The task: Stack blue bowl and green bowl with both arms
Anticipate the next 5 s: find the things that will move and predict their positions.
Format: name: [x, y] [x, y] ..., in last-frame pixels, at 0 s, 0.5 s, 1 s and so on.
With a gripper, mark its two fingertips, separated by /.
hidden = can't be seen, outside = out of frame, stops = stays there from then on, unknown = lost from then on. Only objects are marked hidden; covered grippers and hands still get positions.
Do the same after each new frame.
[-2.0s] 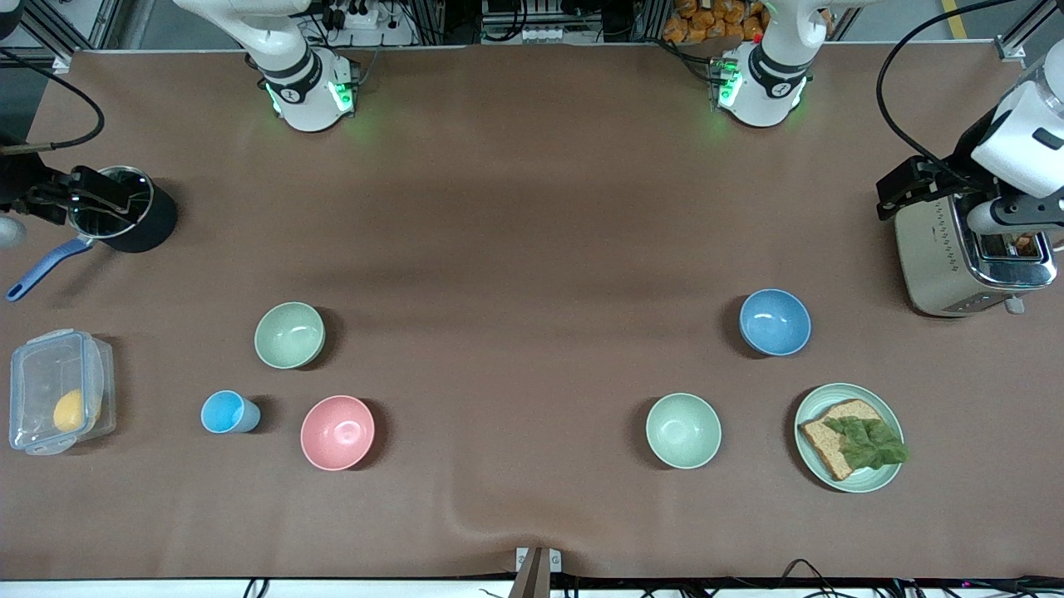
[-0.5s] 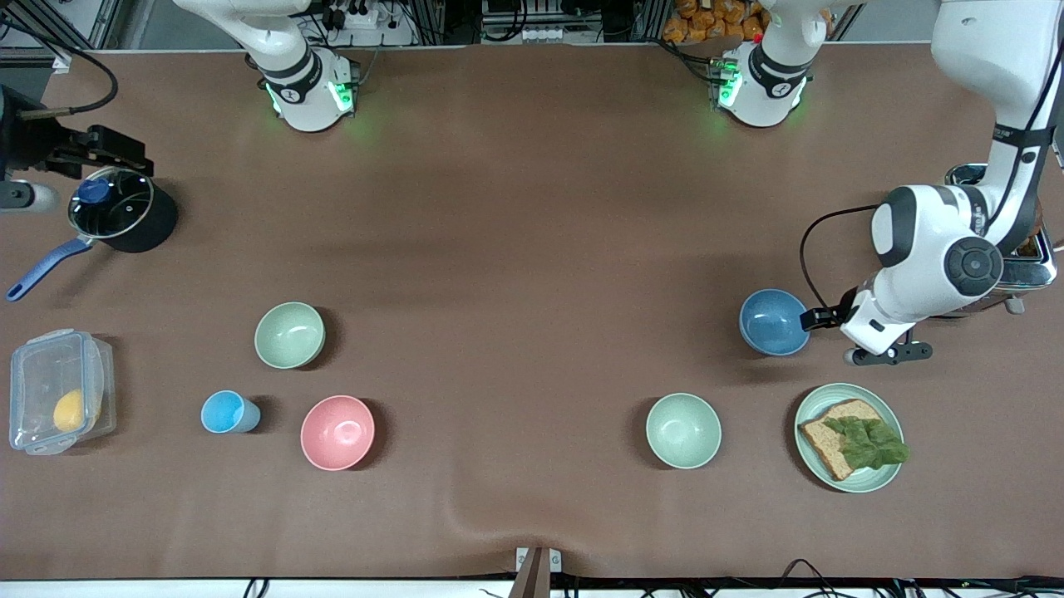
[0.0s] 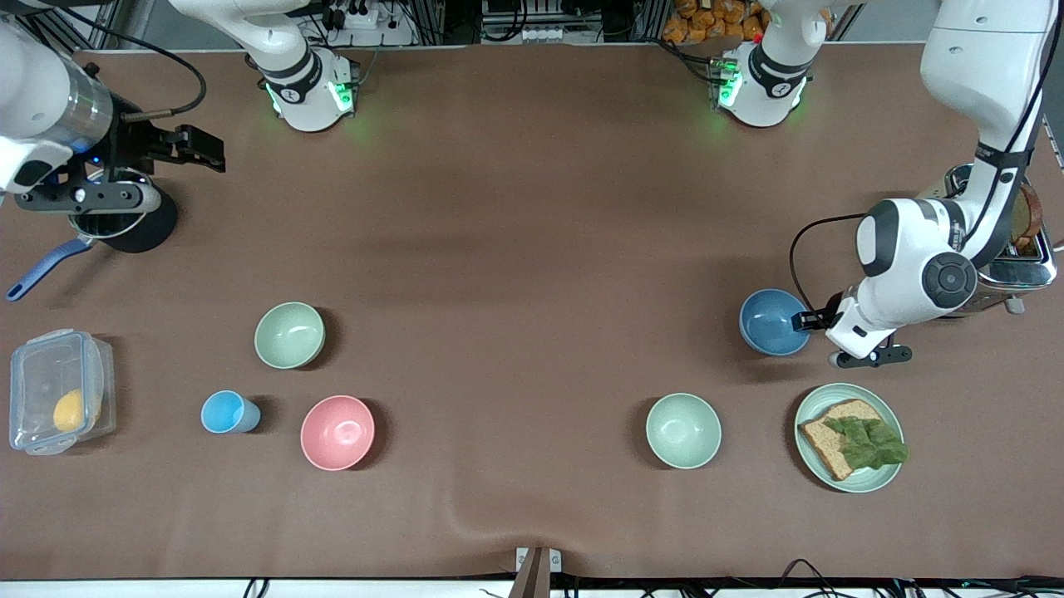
blue bowl: [775, 322] [775, 322] [775, 323] [785, 332] [799, 331] [815, 324] [828, 319] [824, 321] [816, 322] [790, 322] [747, 327]
green bowl: [289, 336] [289, 336] [289, 336] [289, 336] [296, 338] [306, 343] [340, 350] [452, 354] [530, 341] stops
robot's left gripper: [797, 328]/[825, 325] [797, 328]/[820, 325] [800, 328]/[816, 326] [810, 331]/[812, 330] [852, 315]/[854, 314] [863, 315]/[865, 315] [866, 317]/[869, 317] [862, 319]/[865, 318] [853, 320]/[856, 320] [825, 320]/[827, 319] [780, 320]/[783, 320]
robot's right gripper: [156, 169]/[221, 166] [214, 233]/[272, 232] [207, 312]/[253, 313] [226, 336]/[266, 337] [248, 336]/[282, 338] [273, 336]/[277, 336] [315, 343]/[318, 343] [433, 343]/[436, 344] [509, 326]/[512, 328] [516, 323]/[533, 334] [472, 334]/[497, 369]

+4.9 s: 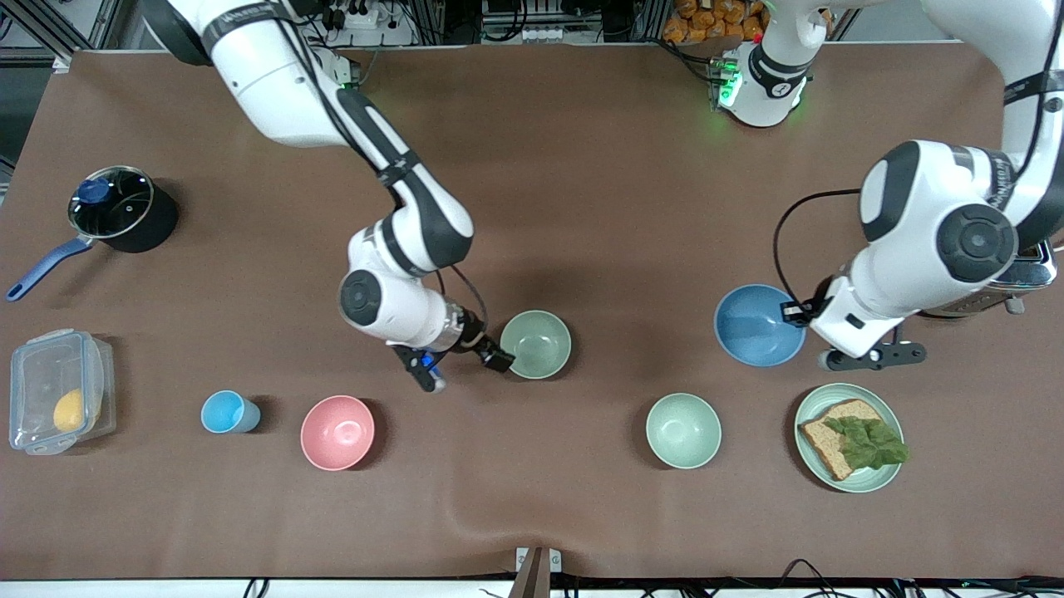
blue bowl: [760, 326] [699, 333] [637, 341] [564, 345] [543, 341] [537, 342] stops
robot's left gripper: [796, 322]/[798, 322] [741, 323]/[744, 323] [669, 333]/[672, 332] [597, 333]/[599, 332] [574, 328]/[576, 327] [568, 330]/[570, 329] [565, 331]/[567, 331] [559, 330]/[561, 330] [550, 341]/[574, 330] [573, 355]/[618, 335] [702, 310]/[757, 285]
robot's right gripper: [483, 329]/[511, 360] [464, 348]/[478, 388] [481, 343]/[490, 384] [490, 343]/[497, 384] stops

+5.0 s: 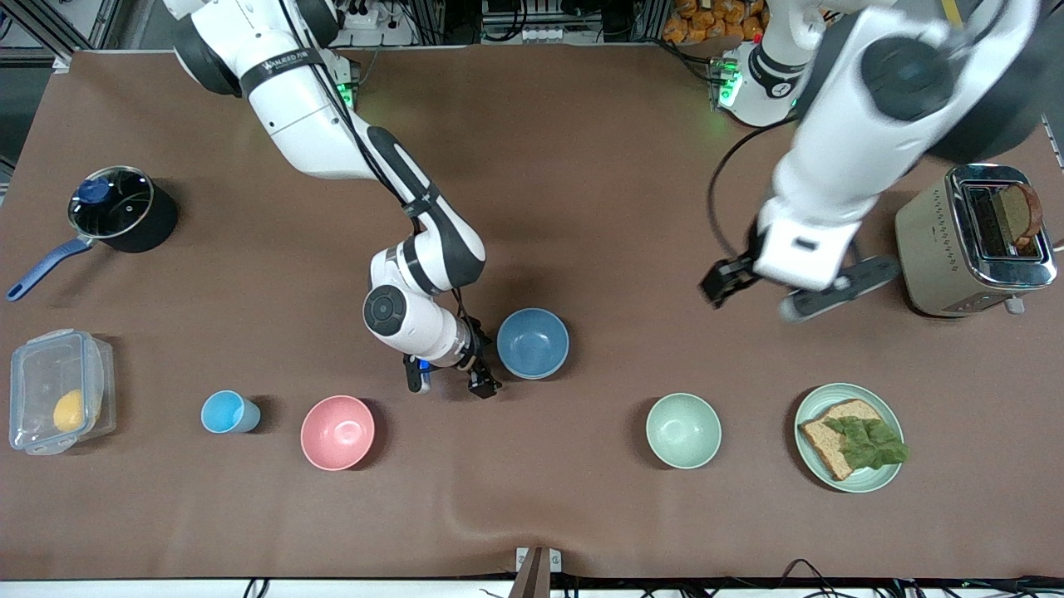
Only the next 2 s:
robot's left gripper: [716, 304]/[772, 280] [841, 256]/[908, 241] [885, 235]/[957, 225] [877, 212]/[947, 205] [898, 210]/[968, 206]
robot's right gripper: [489, 345]/[499, 386] [447, 354]/[461, 396] [304, 330]/[338, 364] [137, 294]/[190, 305] [52, 227]/[119, 227]

